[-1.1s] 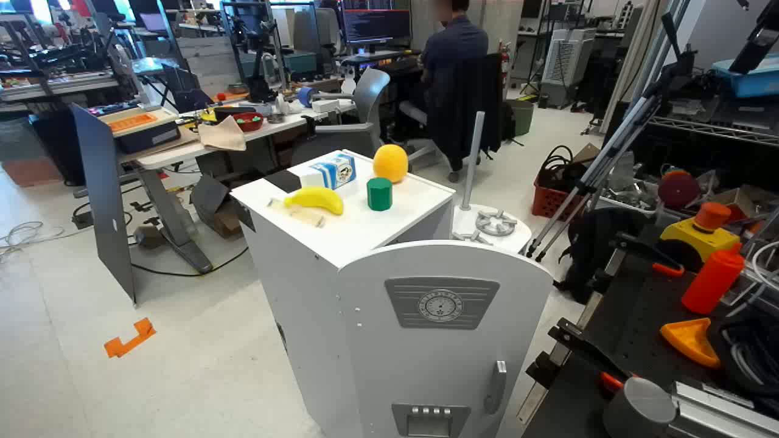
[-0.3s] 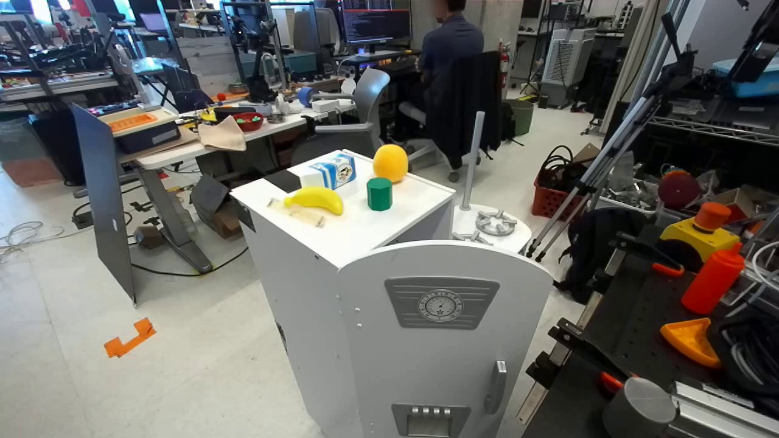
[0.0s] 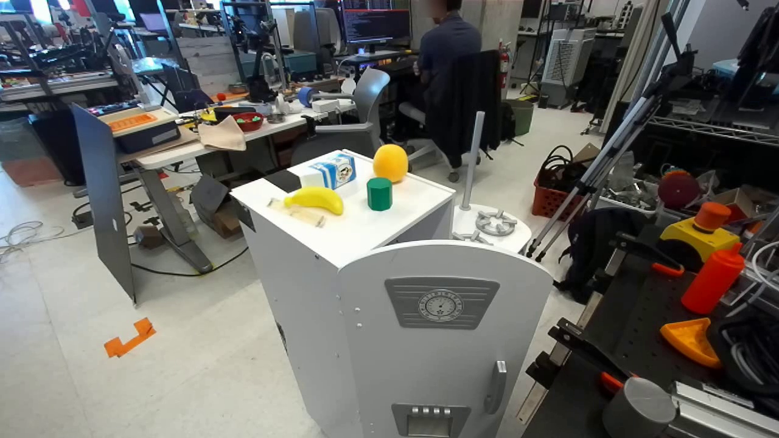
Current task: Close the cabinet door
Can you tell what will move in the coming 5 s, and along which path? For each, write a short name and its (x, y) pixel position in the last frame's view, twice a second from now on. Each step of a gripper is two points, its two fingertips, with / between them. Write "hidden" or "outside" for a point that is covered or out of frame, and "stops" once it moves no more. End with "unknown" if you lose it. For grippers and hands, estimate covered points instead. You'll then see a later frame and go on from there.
gray toy fridge door: (439, 346) (439, 346) (439, 346) (439, 346) (439, 346) (439, 346) (439, 346) (426, 321) (405, 301) stops
black robot gripper: (702, 107)/(760, 114) (694, 123)/(747, 133) (667, 166)/(718, 180) (630, 220)/(680, 241) (594, 275)/(643, 302) (567, 284)/(595, 306) (537, 288)/(547, 307) (472, 220)/(478, 232) (489, 146)/(503, 157) (521, 122)/(535, 136) (548, 101)/(564, 118)

